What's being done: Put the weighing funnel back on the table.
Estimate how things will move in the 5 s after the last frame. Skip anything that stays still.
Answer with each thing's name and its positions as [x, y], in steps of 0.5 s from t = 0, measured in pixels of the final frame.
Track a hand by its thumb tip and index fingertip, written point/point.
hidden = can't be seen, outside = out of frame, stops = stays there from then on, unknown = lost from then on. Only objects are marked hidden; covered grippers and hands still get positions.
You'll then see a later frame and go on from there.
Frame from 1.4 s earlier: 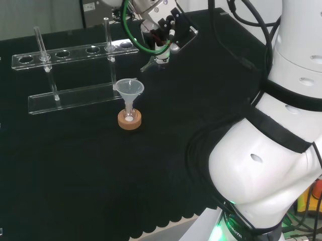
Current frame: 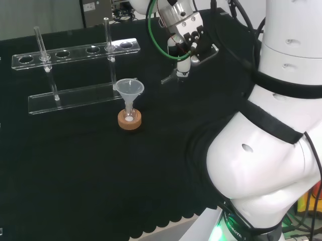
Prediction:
clear glass weighing funnel: [174, 76] [172, 89] [171, 101] [165, 106] [164, 106] [161, 107] [158, 108] stops
robot hand: [181, 79]/[176, 70] [179, 92]/[174, 82] [177, 104]/[173, 95] [171, 109]/[167, 100] [170, 109]/[166, 100] [166, 111]/[163, 101] [164, 112]/[160, 102] [163, 113]/[159, 102] [161, 112]/[159, 101] stops

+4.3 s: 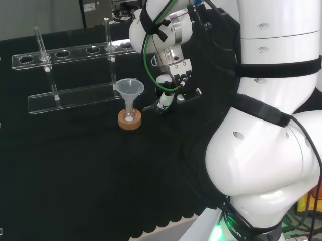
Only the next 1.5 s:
robot's hand: [163, 109] [162, 106] [163, 105] [166, 99]

